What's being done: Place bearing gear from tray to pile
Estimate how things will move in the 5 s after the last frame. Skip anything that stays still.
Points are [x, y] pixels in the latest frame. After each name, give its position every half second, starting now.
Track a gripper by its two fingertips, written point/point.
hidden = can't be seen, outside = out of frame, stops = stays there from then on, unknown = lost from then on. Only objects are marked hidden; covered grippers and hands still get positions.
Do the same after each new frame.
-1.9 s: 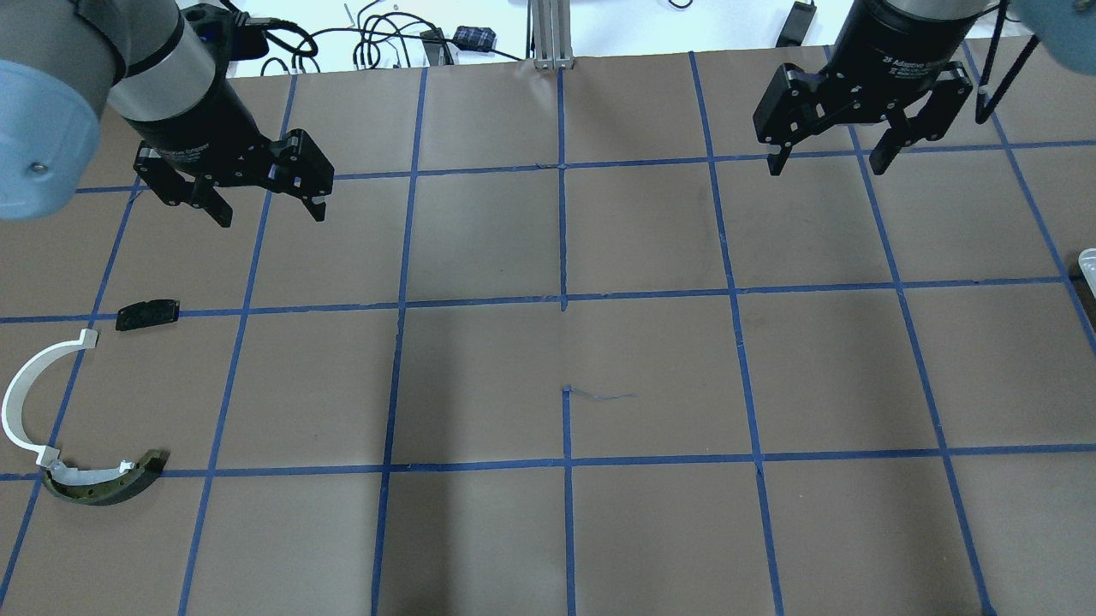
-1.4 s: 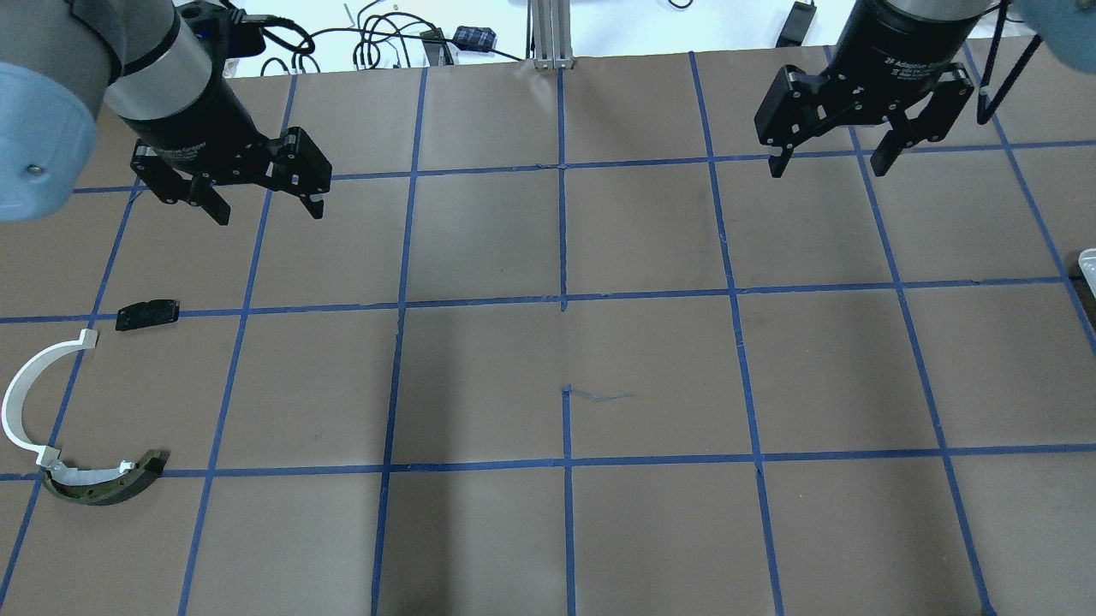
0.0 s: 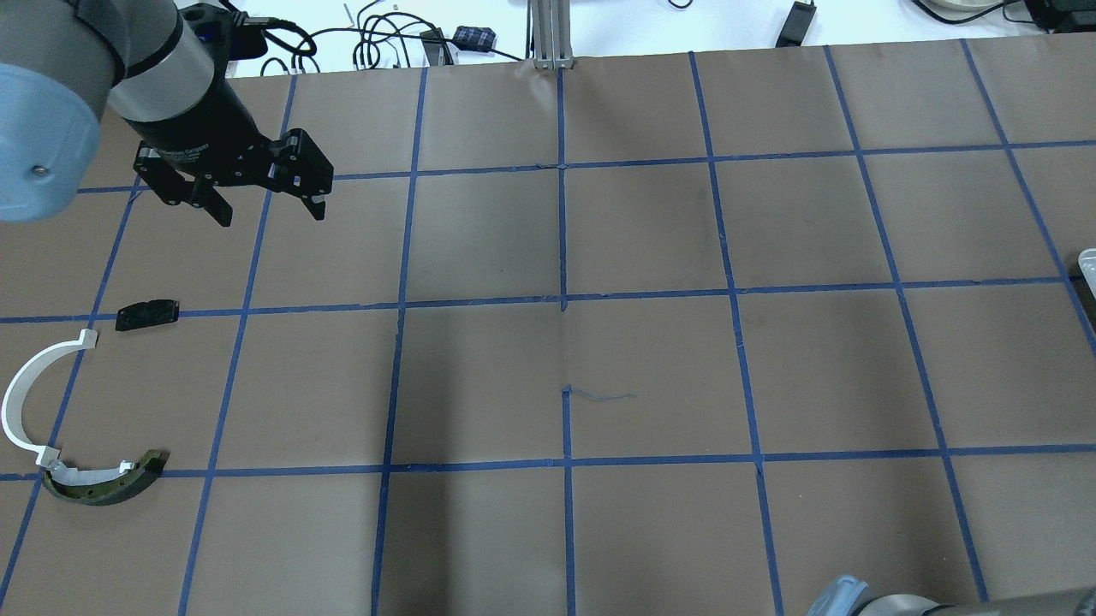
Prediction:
small black bearing gear: hidden hidden hidden hidden hidden hidden hidden hidden [782, 243] [576, 304] [529, 339]
robot's right gripper: outside outside outside outside outside outside outside outside [775, 236]/[793, 236] [572, 298]/[589, 298] [527, 334]/[545, 333]

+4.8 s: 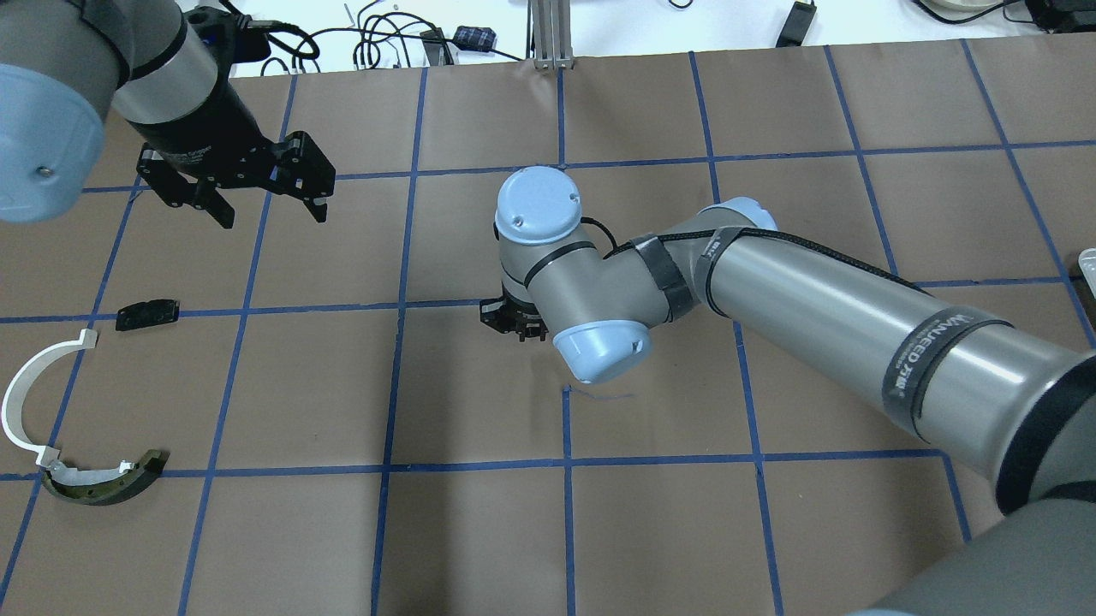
small black bearing gear: [531, 337] [526, 343] [526, 344] [526, 344] [526, 344] [526, 344] [526, 344] [526, 344] [516, 335] [484, 306] [391, 267]
robot's left gripper: [244, 218]/[325, 213] [248, 221]/[329, 215] [283, 240]/[359, 236] [398, 261]/[463, 278] [464, 277]/[513, 312] [488, 295]/[526, 334] [507, 310]/[542, 348] [518, 321]/[546, 354] [528, 334]/[538, 346] [528, 320]/[533, 327] [398, 245]/[404, 250]
robot's right gripper: [537, 329]/[554, 328] [519, 306]/[566, 305] [676, 237]/[741, 229] [968, 224]/[1045, 216] outside outside outside outside outside outside outside

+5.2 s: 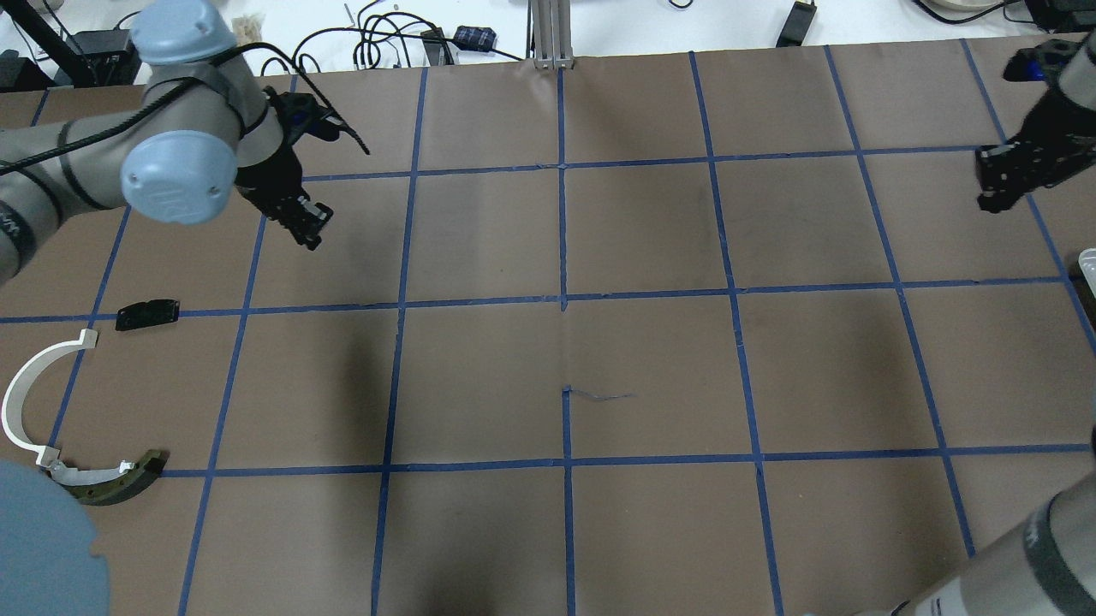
small black bearing gear: [308, 243] [152, 273] [71, 322] [77, 349] [102, 371] [119, 381] [122, 382] [122, 382] [122, 382] [122, 382] hidden
small black bearing gear: [990, 207] [706, 232] [533, 315] [501, 330] stops
robot's left gripper: [319, 233]/[327, 237] [165, 260]/[174, 262] [83, 312]/[92, 313] [79, 338]/[87, 339] [83, 353]/[92, 353] [59, 353]/[105, 356] [125, 303]/[183, 304] [277, 246]/[337, 250] [399, 251]/[461, 256] [460, 276]/[518, 284] [469, 294]/[525, 303]
robot's right gripper: [1013, 195]/[1032, 194] [707, 219]/[724, 222] [522, 308]/[537, 313] [504, 309]/[535, 319] [622, 225]/[690, 233] [760, 166]/[853, 165] [749, 189]/[850, 184] [778, 190]/[877, 189] [781, 165]/[880, 164] stops

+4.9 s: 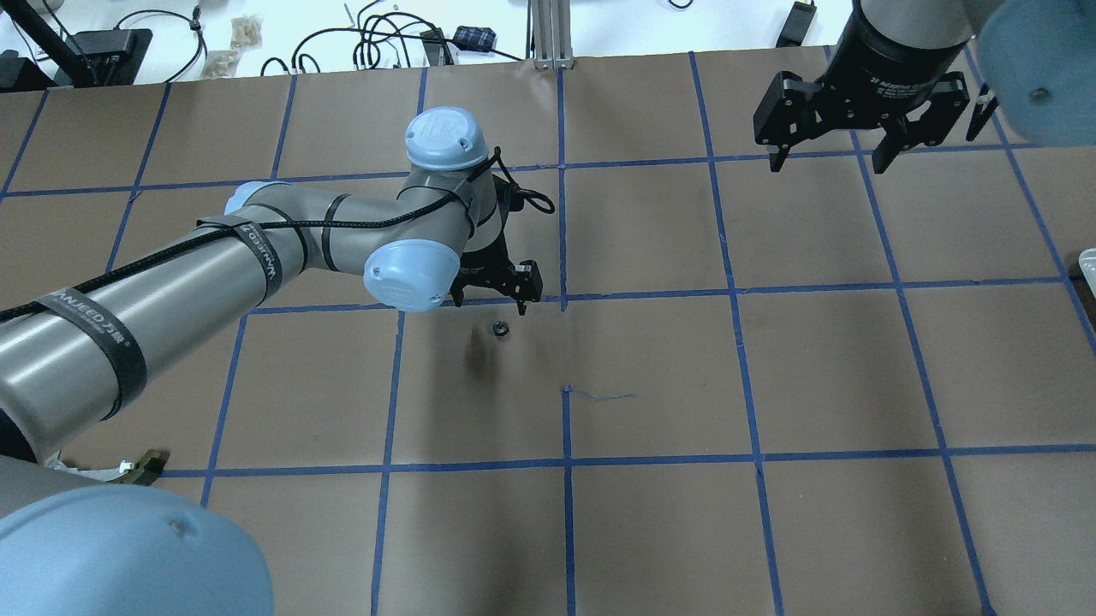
small black bearing gear: [500, 327] [500, 327] [500, 327] [498, 328] [491, 327] [412, 273] [272, 258] [157, 319] [138, 346] [135, 367] [134, 369]
robot's left gripper: [468, 293]/[525, 301] [474, 306]/[524, 313] [479, 313]/[520, 319] [483, 321]/[516, 326] [490, 321]/[505, 323] [423, 269]/[438, 269] [281, 252]/[296, 249] [163, 305]/[179, 302] [138, 349]/[153, 347] [143, 357]/[158, 355] [143, 358]/[158, 356]

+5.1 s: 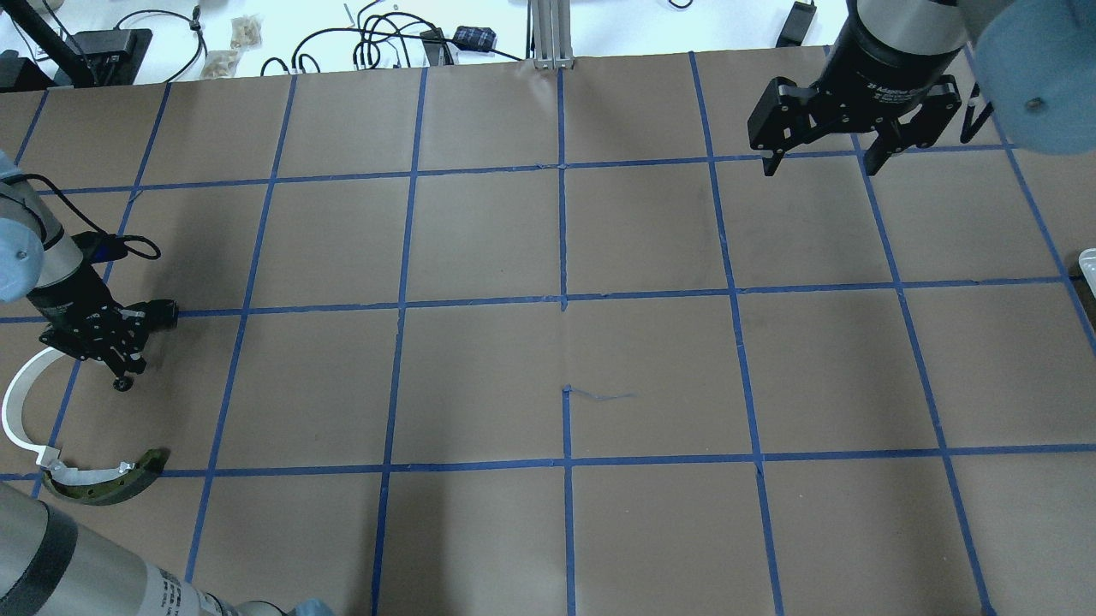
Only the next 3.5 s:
robot's left gripper: [142, 358]/[157, 356] [142, 360]/[157, 358] [129, 361]/[166, 355] [118, 330]/[177, 322] [158, 226]/[222, 225] [210, 187]/[284, 184] [258, 209]/[336, 209] [253, 227]/[331, 228]

